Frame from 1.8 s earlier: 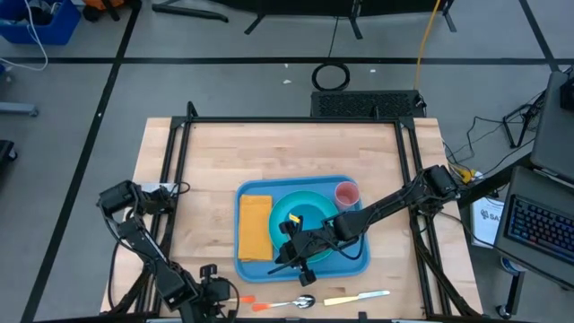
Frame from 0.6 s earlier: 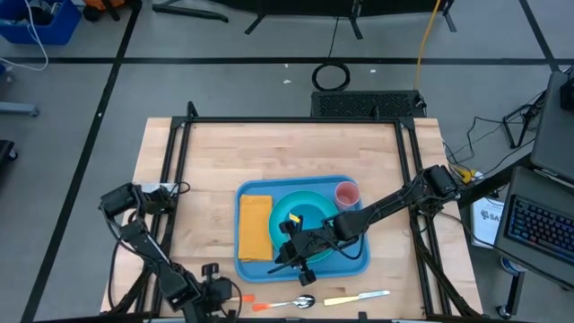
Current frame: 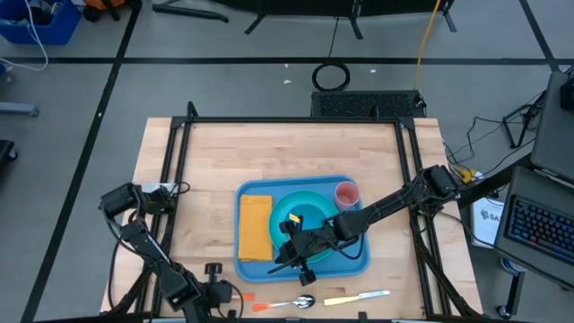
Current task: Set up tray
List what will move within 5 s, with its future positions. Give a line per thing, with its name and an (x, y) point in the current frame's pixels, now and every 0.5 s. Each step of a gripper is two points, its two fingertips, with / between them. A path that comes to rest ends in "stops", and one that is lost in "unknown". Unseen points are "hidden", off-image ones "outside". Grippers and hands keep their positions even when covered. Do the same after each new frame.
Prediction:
orange-handled fork: (225, 299) (223, 293) (228, 272) (236, 257) (237, 244) (237, 231) (239, 223) (242, 228) (243, 229) (246, 231) (246, 233)
robot's left gripper: (225, 297)/(224, 298) (224, 289)/(224, 290) (229, 269)/(229, 269) (239, 257)/(238, 257) (242, 240)/(241, 240) (239, 231)/(238, 232) (239, 225)/(238, 225) (237, 228)/(237, 228) (238, 227)/(237, 227) (243, 229)/(242, 229) (241, 232)/(240, 232)
robot's right gripper: (276, 262)/(276, 262) (276, 262)/(276, 262) (276, 263)/(276, 263) (283, 268)/(283, 268) (290, 270)/(290, 270) (290, 261)/(290, 261) (287, 249)/(287, 249) stops

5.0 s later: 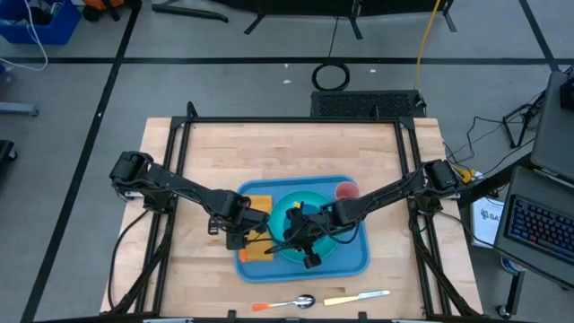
robot's left gripper: (241, 232)/(240, 232) (239, 230)/(238, 230) (241, 228)/(240, 228) (243, 231)/(241, 231) (245, 234)/(243, 234) (239, 233)/(238, 233) (242, 234)/(240, 234) (246, 229)/(242, 231) (249, 223)/(245, 224) (252, 211)/(248, 214) (257, 204)/(256, 209)
robot's right gripper: (286, 247)/(286, 247) (286, 247)/(286, 247) (286, 247)/(286, 247) (285, 247)/(285, 247) (286, 247)/(286, 247) (286, 247)/(286, 247) (286, 249)/(286, 249) (287, 250)/(287, 250) (286, 250)/(286, 250) (283, 251)/(283, 251) (269, 244)/(269, 244)

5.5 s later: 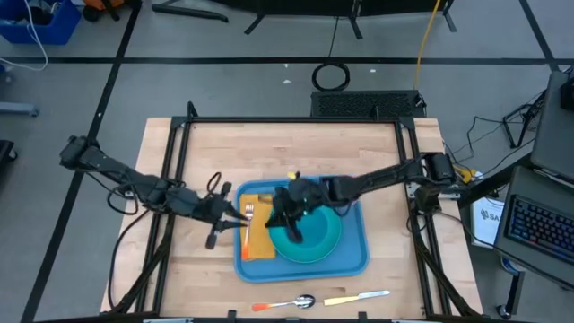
robot's left gripper: (250, 221)/(248, 225) (238, 242)/(236, 247) (236, 242)/(234, 247) (233, 247)/(231, 252) (234, 245)/(232, 250) stops
robot's right gripper: (266, 227)/(266, 227) (261, 193)/(260, 189) (249, 195)/(250, 193) (253, 199)/(253, 199) (256, 198)/(256, 198) (255, 201)/(255, 201) (255, 206)/(255, 206) (251, 205)/(251, 205) stops

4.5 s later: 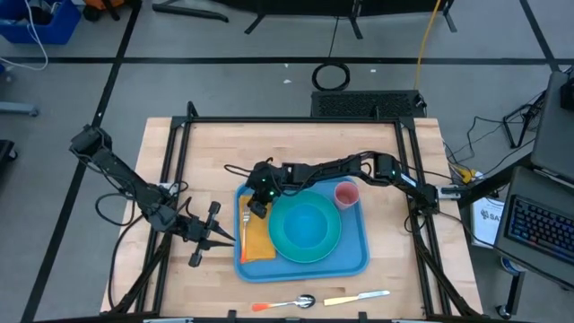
robot's left gripper: (235, 241)/(234, 246) (235, 242)/(234, 246) (235, 242)/(234, 246) (236, 242)/(234, 246) (236, 242)/(234, 246) (235, 243)/(233, 247) (233, 248)/(230, 253) (241, 227)/(240, 231) (237, 214)/(236, 216) (246, 216)/(246, 217) (245, 219)/(241, 221)
robot's right gripper: (248, 205)/(248, 205) (247, 205)/(247, 205) (244, 201)/(244, 201) (240, 216)/(240, 213) (242, 230)/(243, 227) (235, 232)/(234, 231) (239, 244)/(239, 244) (271, 259)/(271, 259) (290, 258)/(290, 258) (289, 244)/(289, 244) (291, 244)/(291, 244)

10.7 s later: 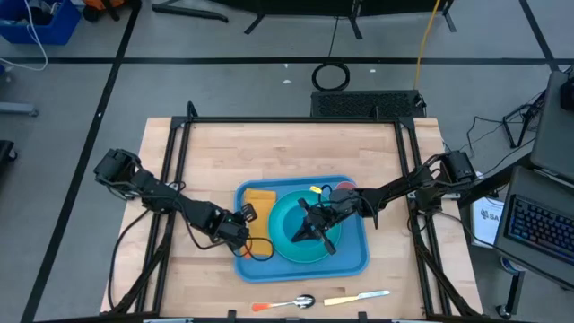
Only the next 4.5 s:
robot's left gripper: (245, 222)/(244, 223) (245, 219)/(244, 220) (250, 213)/(249, 213) (251, 232)/(250, 232) (251, 239)/(251, 239) (250, 241)/(249, 241) (251, 236)/(250, 238) (258, 227)/(257, 230) (264, 236)/(263, 239) (270, 239)/(269, 242)

